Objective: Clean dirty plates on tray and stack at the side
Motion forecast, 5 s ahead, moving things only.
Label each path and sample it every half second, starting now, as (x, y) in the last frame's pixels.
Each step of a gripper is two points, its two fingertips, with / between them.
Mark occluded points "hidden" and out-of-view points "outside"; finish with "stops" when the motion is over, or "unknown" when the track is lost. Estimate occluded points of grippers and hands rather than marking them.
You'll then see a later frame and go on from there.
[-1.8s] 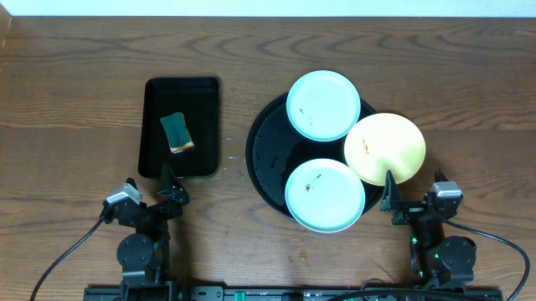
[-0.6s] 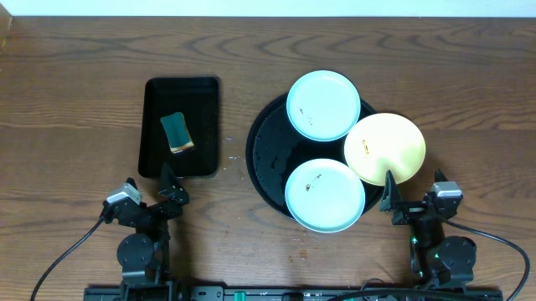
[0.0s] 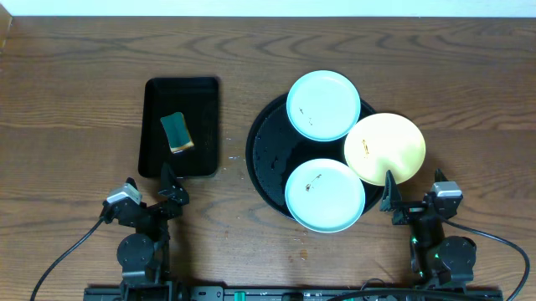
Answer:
robot's right gripper: (389, 172)/(433, 170) (389, 172)/(433, 170) (389, 172)/(433, 170) (389, 172)/(433, 170) (389, 172)/(433, 170) (386, 173)/(430, 172) (386, 173)/(429, 172) (386, 173)/(430, 173) (405, 157)/(455, 157) (393, 132)/(436, 128) (385, 147)/(413, 144)

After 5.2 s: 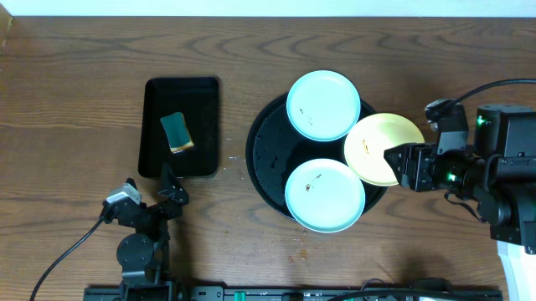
light blue plate: (325, 196) (325, 196) (325, 196) (325, 196) (325, 196) (319, 197) (312, 183) stops
robot's right gripper: (386, 154)/(411, 153) (379, 174)/(399, 174) (337, 173)/(352, 170) (355, 195)/(365, 196) (358, 204)/(367, 206) (354, 194)/(354, 194) (349, 179)/(349, 179) (349, 179)/(349, 179) (350, 181)/(350, 181) stops

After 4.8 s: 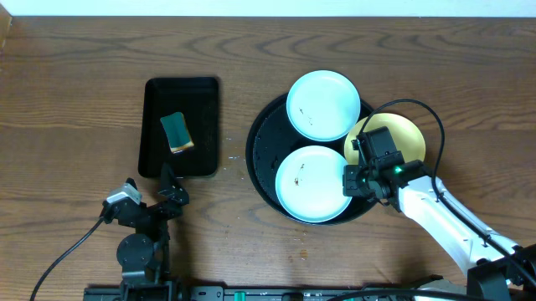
robot's left gripper: (133, 180)/(166, 166) (133, 180)/(166, 166) (133, 180)/(166, 166) (133, 180)/(166, 166) (133, 180)/(166, 166) (133, 180)/(166, 166) (133, 180)/(166, 166) (133, 180)/(166, 166) (133, 178)/(167, 165) (121, 138)/(165, 126) (146, 122)/(183, 114)
robot's right gripper: (352, 181)/(352, 181) (348, 181)/(357, 181) (347, 181)/(358, 181) (347, 182)/(358, 182) (347, 182)/(358, 182) (347, 183)/(359, 183) (346, 183)/(360, 183) (344, 182)/(362, 182) (347, 183)/(358, 183) (340, 192)/(355, 193) (340, 191)/(354, 192)

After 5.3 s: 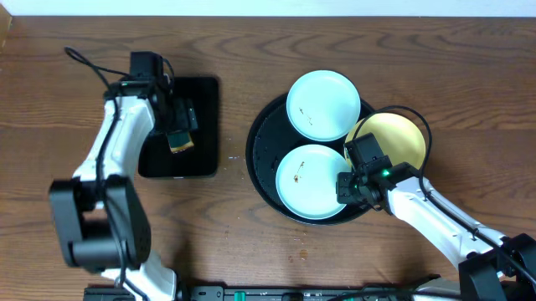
green and yellow sponge: (177, 132) (178, 132) (178, 132) (179, 132) (175, 117) (172, 102) (187, 102) (214, 110) (265, 135) (288, 166) (288, 166)
robot's left gripper: (158, 132)/(191, 125) (179, 142)/(183, 141) (169, 129)/(197, 122) (172, 130)/(195, 124) (178, 128)/(187, 126) (172, 102)/(173, 101) (176, 98)/(178, 97) (214, 101)/(216, 101) (269, 130)/(270, 130) (290, 160)/(291, 161) (290, 162)/(291, 163)
robot's right gripper: (340, 190)/(354, 191) (339, 190)/(354, 191) (339, 190)/(354, 191) (339, 191)/(355, 192) (343, 191)/(350, 192) (344, 190)/(348, 190) (342, 190)/(350, 191) (344, 186)/(344, 186) stops

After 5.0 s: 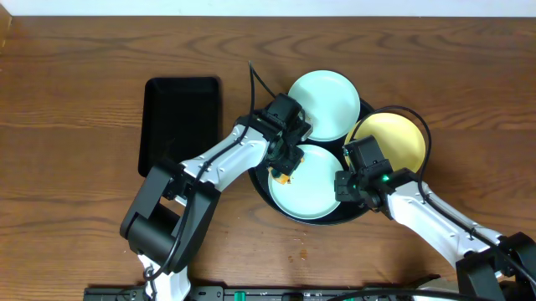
green and yellow sponge: (288, 166) (288, 167) (289, 167) (289, 167) (289, 167) (290, 168) (292, 173) (302, 186) (277, 126) (213, 111) (177, 131)
robot's left gripper: (290, 162)/(291, 163) (290, 158)/(291, 159) (289, 161)/(290, 162) (291, 163)/(292, 164) (291, 163)/(293, 164) (291, 163)/(292, 164) (296, 170)/(297, 171) (307, 185)/(309, 185) (295, 100)/(296, 100) (199, 114)/(200, 114) (166, 127)/(185, 121)

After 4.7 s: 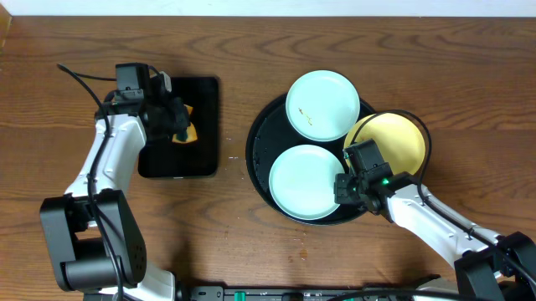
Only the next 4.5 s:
light blue plate: (307, 182) (312, 176) (342, 157) (352, 145) (334, 141) (365, 127) (461, 110) (463, 122) (457, 126) (457, 126)
green and yellow sponge: (183, 124) (173, 136) stops
robot's left gripper: (182, 120)/(186, 119) (159, 128)/(188, 120) stops
robot's right gripper: (343, 188)/(343, 188) (348, 168)/(348, 168) (391, 137)/(391, 137) (375, 120)/(375, 120) (367, 115)/(367, 115) (394, 103)/(394, 103) (525, 114)/(525, 114) (494, 128)/(509, 138) (440, 130)/(458, 138) (405, 140)/(430, 141)

